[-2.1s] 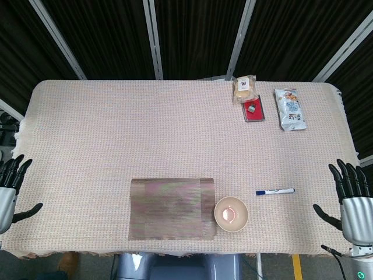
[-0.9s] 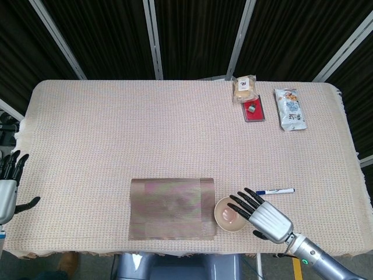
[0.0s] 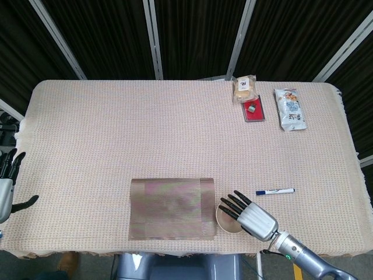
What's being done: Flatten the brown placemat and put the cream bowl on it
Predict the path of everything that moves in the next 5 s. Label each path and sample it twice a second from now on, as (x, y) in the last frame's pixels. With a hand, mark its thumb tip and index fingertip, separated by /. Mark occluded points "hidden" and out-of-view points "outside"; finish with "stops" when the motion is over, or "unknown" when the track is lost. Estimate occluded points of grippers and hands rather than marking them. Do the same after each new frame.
cream bowl: (233, 216) (231, 214) (231, 215) (231, 215) (237, 189) (252, 153) (265, 141) (273, 148) (275, 153) stops
left robot hand: (38, 196)/(25, 152) (38, 196)/(25, 153) (38, 197)/(25, 153) (38, 197)/(24, 153) (37, 196)/(24, 152) (37, 196)/(25, 152) (38, 197)/(26, 153) (40, 198)/(28, 155) (40, 199)/(28, 155) (71, 213)/(75, 170) (110, 233)/(127, 209)
right robot hand: (241, 226)/(219, 206) (247, 227)/(225, 207) (248, 228)/(232, 213) (242, 228)/(235, 221) (250, 202)/(245, 195) (265, 165)/(262, 159) (274, 152)/(272, 146) (282, 159)/(280, 148) (290, 174)/(286, 137) (309, 194)/(320, 152) (305, 198)/(318, 158)

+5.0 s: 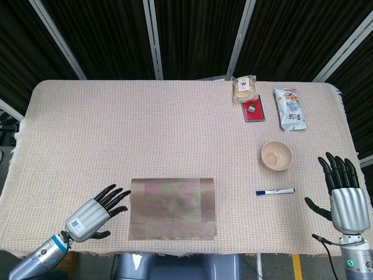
brown placemat: (173, 209) (173, 209) (173, 209) (173, 209) (175, 206) (175, 206) (175, 206) (175, 206) (174, 204) (173, 194) (171, 185)
left robot hand: (110, 233)/(127, 209) (118, 240)/(126, 228) (129, 237)/(138, 226) (133, 239)/(142, 228) (135, 235)/(142, 226) (137, 231)/(142, 226) (138, 228)/(142, 225) (140, 222)/(142, 221) (145, 192)/(148, 190) (137, 148)/(139, 145) (125, 135)/(124, 117)
right robot hand: (305, 198)/(318, 158) (303, 198)/(316, 157) (305, 197)/(319, 156) (308, 196)/(322, 155) (308, 196)/(322, 155) (308, 195)/(322, 155) (309, 195)/(324, 154) (309, 195)/(324, 154) (307, 193)/(323, 152) stops

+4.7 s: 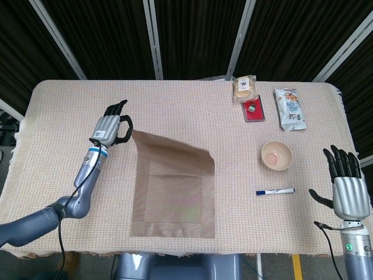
brown placemat: (173, 188) (170, 183) (168, 180) stops
left robot hand: (130, 132)/(131, 129) (122, 137)/(120, 110) (94, 157)/(87, 115) (59, 186)/(47, 142) (56, 190)/(45, 146) stops
right robot hand: (309, 190)/(323, 149) (308, 191)/(321, 150) (297, 198)/(303, 158) (270, 213)/(258, 178) (242, 221)/(220, 196) (222, 219)/(204, 203) (214, 221)/(196, 206) (208, 221)/(190, 207) (204, 220)/(186, 205) (205, 222)/(187, 209) (204, 222)/(187, 209)

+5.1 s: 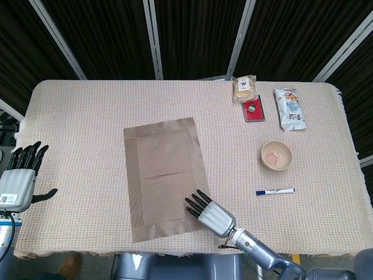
brown placemat: (168, 180) (167, 180) (166, 179) (170, 181) (185, 187) (195, 176) (197, 161) stops
left robot hand: (57, 190)/(48, 146) (58, 190)/(49, 146) (57, 190)/(49, 146) (57, 190)/(48, 146) (58, 191)/(50, 147) (58, 190)/(50, 147) (54, 188)/(46, 145) (65, 187)/(61, 145) (90, 187)/(96, 150) (114, 180)/(122, 155) (130, 179)/(139, 159)
right robot hand: (204, 222)/(187, 208) (199, 217)/(185, 205) (195, 214)/(186, 206) (200, 214)/(194, 208) (224, 215)/(220, 210) (231, 183)/(227, 180) (219, 156)/(207, 150) (242, 162)/(225, 136) (280, 191)/(282, 151) (284, 202)/(286, 163) (287, 206)/(289, 167)

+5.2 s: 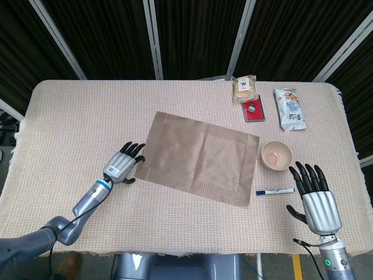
brown placemat: (198, 159) (198, 159) (198, 159) (197, 162) (188, 172) (171, 186) (164, 188) stops
left robot hand: (135, 180)/(144, 160) (139, 174)/(146, 164) (139, 174)/(145, 167) (141, 177)/(144, 175) (134, 197)/(137, 195) (121, 222)/(125, 220) (109, 212)/(112, 211) (111, 213)/(114, 211) (88, 203)/(99, 166) (59, 186)/(49, 142) (51, 184)/(39, 139)
right robot hand: (287, 206)/(290, 167) (287, 205)/(290, 166) (287, 204)/(291, 166) (287, 204)/(292, 166) (287, 204)/(292, 166) (287, 205)/(291, 167) (286, 205)/(290, 166) (287, 205)/(293, 166) (288, 204)/(293, 164) (286, 196)/(286, 157) (282, 185)/(276, 152)

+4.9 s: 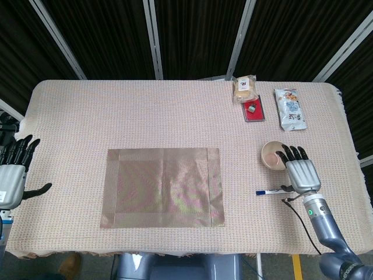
cream bowl: (277, 156) (277, 156) (276, 153) (274, 146) (254, 147) (209, 157) (181, 170) (169, 175) (165, 182) (169, 188) (167, 187)
right robot hand: (282, 187)/(276, 152) (281, 180)/(277, 151) (280, 171)/(277, 150) (279, 159)/(278, 152) (264, 157)/(262, 150) (225, 167)/(220, 160) (196, 177)/(190, 171) (181, 181)/(175, 175) (178, 187)/(164, 173) (205, 188)/(182, 163) (232, 177)/(212, 156)

